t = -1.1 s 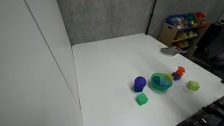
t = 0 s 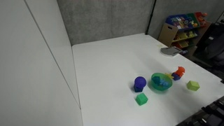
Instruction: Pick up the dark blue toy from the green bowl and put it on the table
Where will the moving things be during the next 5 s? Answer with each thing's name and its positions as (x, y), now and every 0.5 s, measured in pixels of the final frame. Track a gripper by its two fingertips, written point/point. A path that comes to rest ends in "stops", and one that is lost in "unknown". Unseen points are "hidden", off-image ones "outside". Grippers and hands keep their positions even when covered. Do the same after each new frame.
dark teal toy: (156, 80) (156, 80) (156, 80) (156, 80) (156, 80) (156, 80) (156, 80) (156, 78) (158, 67) (160, 65) (160, 65)
gripper: (216, 39)/(208, 44) (194, 47)/(186, 51) (177, 60)/(171, 64) (167, 70)/(163, 75) (162, 74)/(159, 80) (160, 76)/(157, 82) (157, 78)/(155, 83) (157, 76)/(155, 80) (158, 65)/(156, 68) (168, 56)/(164, 59) (171, 52)/(164, 56)

